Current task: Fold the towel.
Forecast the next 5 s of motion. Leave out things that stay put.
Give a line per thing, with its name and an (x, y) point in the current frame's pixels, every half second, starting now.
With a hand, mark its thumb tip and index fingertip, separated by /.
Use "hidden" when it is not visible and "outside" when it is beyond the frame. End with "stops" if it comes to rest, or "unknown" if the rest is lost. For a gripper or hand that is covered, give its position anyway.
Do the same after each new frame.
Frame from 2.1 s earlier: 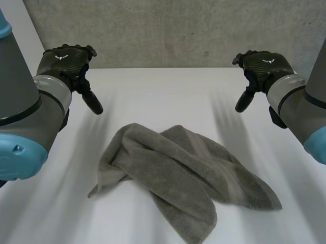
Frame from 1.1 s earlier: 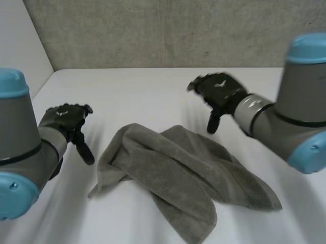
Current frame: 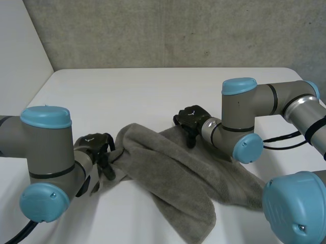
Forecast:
grey towel: (179, 174) (191, 135) (204, 96) (202, 82) (195, 82) (154, 60) (121, 67) (163, 132) (167, 134) (171, 136) (172, 135)
left hand: (112, 177)/(113, 149) (108, 139)/(106, 104) (104, 100)/(99, 58) (124, 123)/(122, 72) (138, 113)/(140, 76) (141, 107)/(144, 85) outside (118, 139)/(124, 108) (120, 128)/(129, 99) (122, 117)/(133, 90) (115, 118)/(121, 105)
right hand: (191, 145)/(176, 123) (195, 108)/(182, 90) (199, 70)/(187, 57) (199, 54)/(184, 47) (216, 41)/(197, 23) (229, 32)/(210, 12) outside (220, 131)/(206, 113) (236, 139)/(224, 122) (252, 147)/(243, 130) (257, 149)/(249, 130)

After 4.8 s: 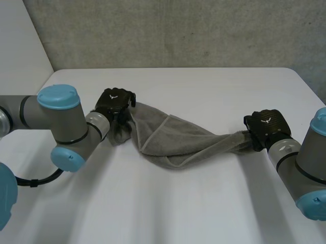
grey towel: (173, 136) (169, 134) (169, 138) (170, 138) (172, 139) (168, 116) (162, 79) (155, 42) (154, 47) (157, 79) (159, 112)
left hand: (125, 118)/(133, 105) (100, 118)/(103, 104) (96, 118)/(97, 79) (107, 113)/(112, 82) (119, 109)/(127, 86) outside outside outside outside outside (64, 130)/(64, 123)
right hand: (256, 148)/(249, 130) (258, 149)/(250, 131) (256, 155)/(245, 136) (255, 156)/(245, 138) (254, 157)/(244, 139) outside outside outside outside outside (251, 147)/(238, 124)

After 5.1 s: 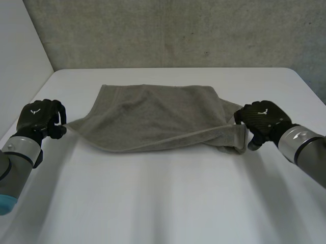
grey towel: (160, 118) (159, 125) (159, 125) (162, 122) (166, 120) (168, 119) (172, 114) (172, 130) (176, 148) (176, 139) (176, 133)
left hand: (64, 130)/(64, 123) (65, 132)/(65, 125) (68, 133)/(68, 126) (76, 141)/(79, 127) (82, 144)/(87, 128) (85, 144)/(91, 131) (76, 130)/(78, 123) (49, 113)/(52, 104) (75, 126)/(79, 118) (90, 115)/(94, 107) (91, 111)/(95, 96)
right hand: (251, 147)/(238, 124) (252, 144)/(236, 114) (245, 139)/(237, 134) (255, 133)/(249, 128) (266, 129)/(260, 124) (272, 127)/(264, 122) (284, 112)/(275, 104) (319, 103)/(309, 96) (286, 129)/(277, 123) (264, 111)/(258, 104) (263, 106)/(256, 94)

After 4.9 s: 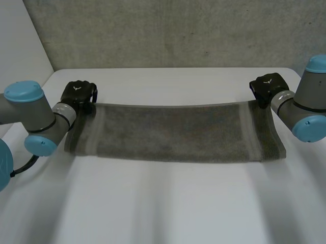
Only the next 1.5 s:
left hand: (90, 109)/(94, 102) (93, 117)/(97, 76) (89, 132)/(92, 85) (87, 142)/(89, 91)
right hand: (262, 105)/(257, 100) (266, 108)/(254, 70) (271, 138)/(260, 113) (273, 156)/(263, 138)

